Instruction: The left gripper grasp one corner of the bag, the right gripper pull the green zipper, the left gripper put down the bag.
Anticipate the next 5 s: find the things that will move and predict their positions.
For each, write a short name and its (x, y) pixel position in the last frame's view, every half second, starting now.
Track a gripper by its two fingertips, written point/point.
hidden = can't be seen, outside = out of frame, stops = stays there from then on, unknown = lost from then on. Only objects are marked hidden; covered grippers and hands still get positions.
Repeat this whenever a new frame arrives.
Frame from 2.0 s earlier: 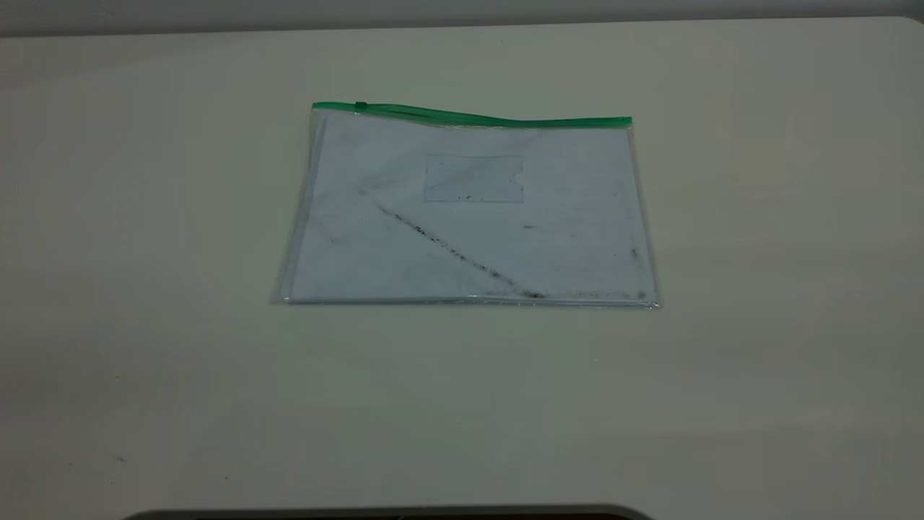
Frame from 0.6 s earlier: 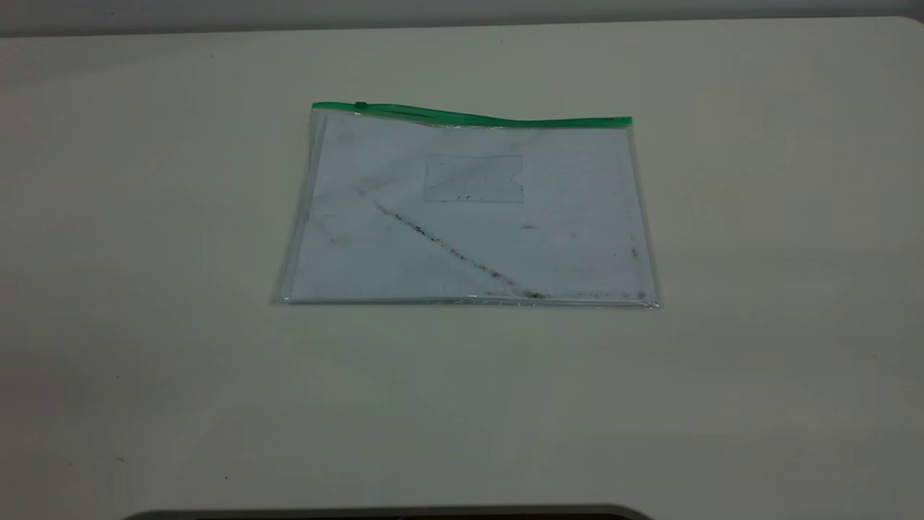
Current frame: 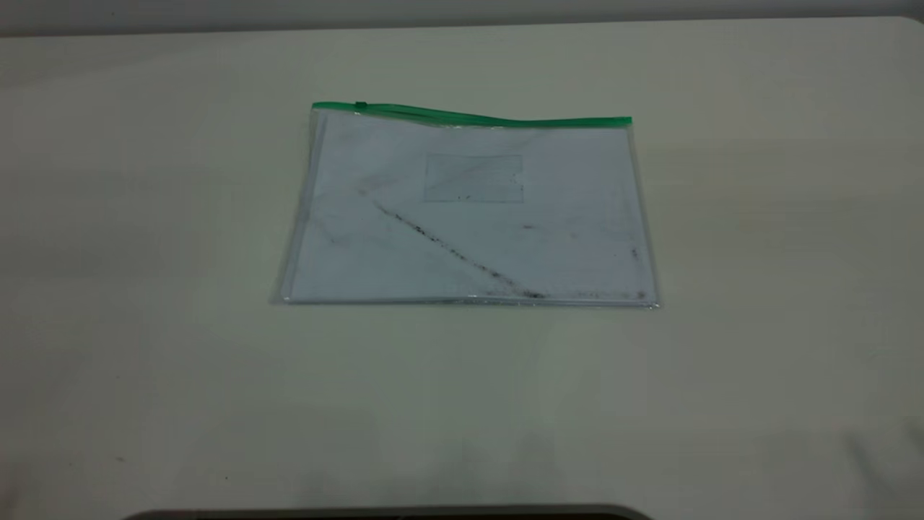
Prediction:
clear bag with green zipper: (472, 209) (472, 209) (472, 209) (472, 209) (472, 209) (475, 209) (488, 218) (516, 243) (527, 254) (535, 254) (543, 253)
robot's left gripper: outside outside (160, 37)/(207, 35) (277, 85)/(310, 80) (313, 132)/(342, 124) (342, 134)/(355, 130) (382, 103)/(384, 103) (443, 116)/(443, 119) (462, 101)/(461, 104) (485, 99)/(484, 102) (492, 98)/(491, 101)
robot's right gripper: outside outside outside outside outside outside (592, 20)/outside (524, 58)/(542, 34) (496, 43)/(517, 23) (495, 65)/(517, 47) (498, 72)/(515, 59)

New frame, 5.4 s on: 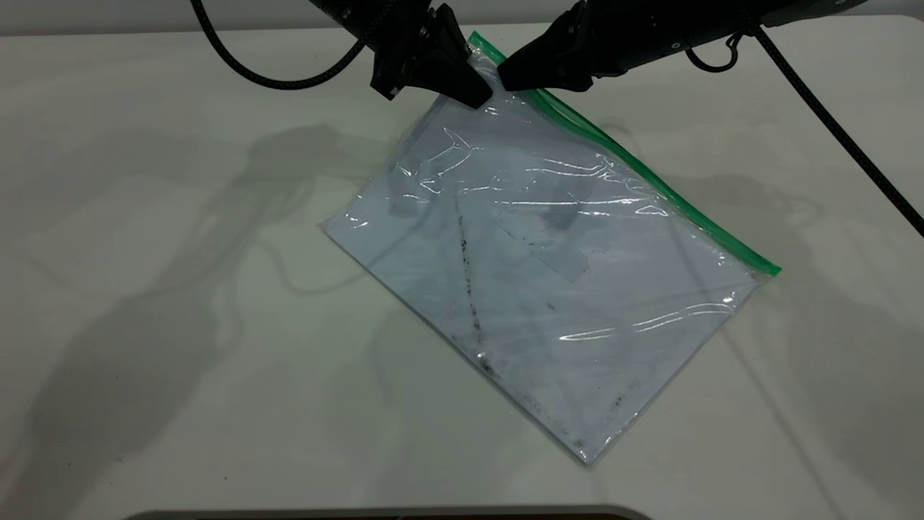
clear bag with green zipper: (549, 253) (535, 236) (521, 220) (509, 202) (503, 181) (497, 164) (489, 177) (507, 219) (516, 240) stops
robot's left gripper: (492, 97)/(492, 101) (494, 92)/(494, 96) (480, 72)/(480, 76) (478, 41)/(478, 44) (466, 10)/(467, 14) outside (440, 15)/(440, 18) (459, 87)/(462, 92) outside outside outside
robot's right gripper: (502, 71)/(511, 64) (511, 73)/(512, 71) (526, 82)/(528, 81) (582, 127)/(583, 126) (657, 158)/(659, 157) (698, 191)/(699, 190) (685, 156)/(691, 152) outside outside outside outside

